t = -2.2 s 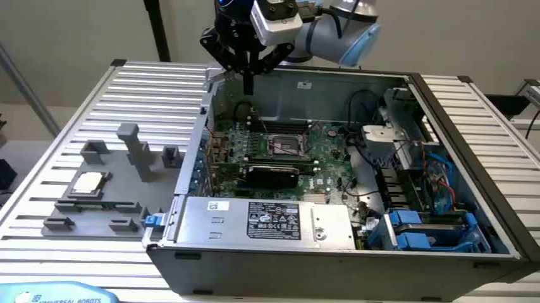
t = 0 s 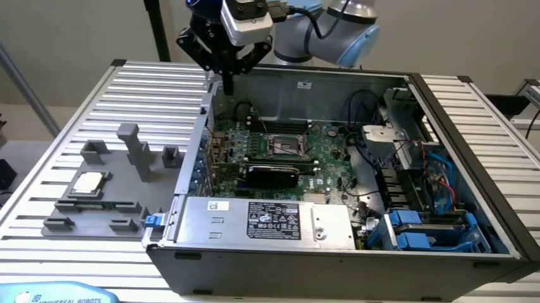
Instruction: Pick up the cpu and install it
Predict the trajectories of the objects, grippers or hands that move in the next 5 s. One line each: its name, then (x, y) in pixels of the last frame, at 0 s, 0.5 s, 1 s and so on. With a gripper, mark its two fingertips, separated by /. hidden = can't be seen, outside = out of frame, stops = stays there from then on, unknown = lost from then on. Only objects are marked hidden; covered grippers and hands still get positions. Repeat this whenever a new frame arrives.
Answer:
gripper: (231, 94)/(230, 94) (216, 95)/(216, 94) (202, 95)/(201, 95) (187, 95)/(187, 95) (172, 95)/(172, 95) (157, 96)/(157, 96) (142, 97)/(142, 97) (127, 99)/(127, 99) (112, 101)/(112, 101) (98, 104)/(98, 104) (84, 108)/(84, 108)

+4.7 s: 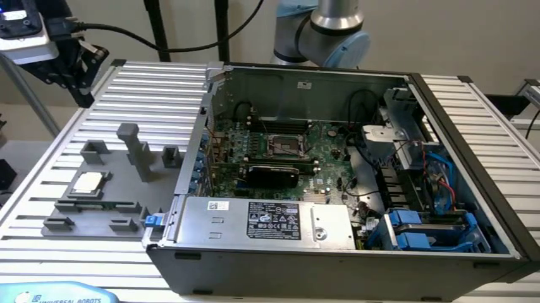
gripper: (92, 106)/(92, 106) (79, 109)/(78, 109) (65, 113)/(65, 113) (54, 117)/(53, 117) (53, 117)/(53, 117) (53, 117)/(53, 117) (53, 117)/(53, 117) (59, 117)/(48, 116) (66, 117)/(40, 115) (69, 119)/(38, 117) (72, 123)/(41, 121)

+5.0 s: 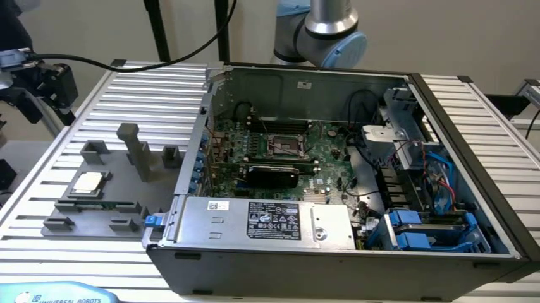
gripper: (72, 123)/(41, 121) (74, 127)/(44, 125) (77, 132)/(46, 130) (79, 136)/(49, 134) (81, 140)/(52, 138) (83, 144)/(54, 142) (86, 148)/(57, 147) (88, 153)/(59, 151) (90, 158)/(62, 156) (93, 163)/(65, 161) (95, 167)/(68, 165)

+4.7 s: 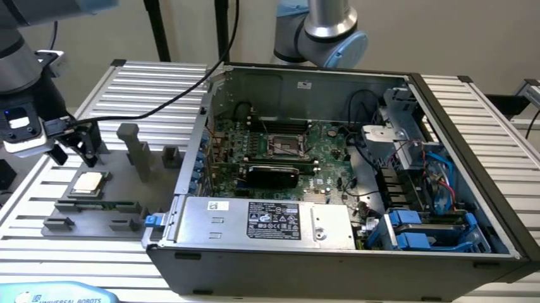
gripper: (94, 164)/(66, 163) (96, 168)/(68, 166) (99, 171)/(68, 169) (100, 174)/(69, 172) (102, 177)/(71, 175) (102, 179)/(72, 178) (102, 180)/(72, 179) stops

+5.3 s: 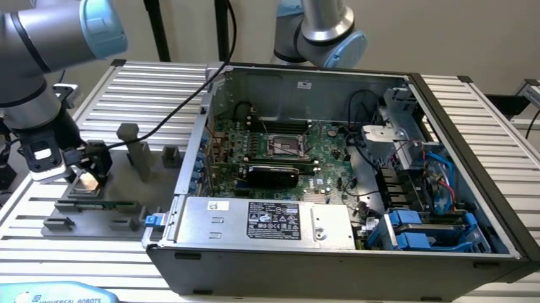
square silver CPU: (88, 183) (88, 183) (88, 183) (88, 182) (87, 182) (87, 182) (87, 181) (84, 177) (81, 171) (76, 164) (71, 157)
gripper: (104, 183)/(75, 181) (104, 183)/(75, 182) (104, 184)/(75, 182) (103, 184)/(78, 183) (102, 184)/(79, 183) (102, 184)/(79, 183) (102, 184)/(79, 183) (100, 181)/(77, 180) (96, 175)/(73, 173) (93, 167)/(68, 166) (89, 159)/(63, 158)

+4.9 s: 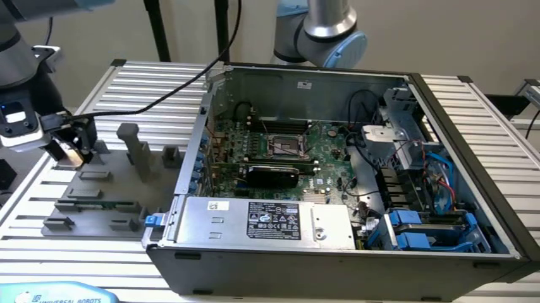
square silver CPU: (72, 158) (69, 150) (67, 141) (71, 132) (79, 123) (89, 114) (102, 109) (117, 106) (133, 105) (148, 106) (164, 106)
gripper: (89, 161)/(64, 159) (86, 153)/(60, 151) (85, 144)/(59, 142) (91, 134)/(63, 132) (100, 124)/(71, 122) (111, 115)/(82, 113) (124, 109)/(94, 107) (139, 107)/(109, 105) (154, 107)/(125, 105) (169, 107)/(140, 105) (184, 108)/(155, 106)

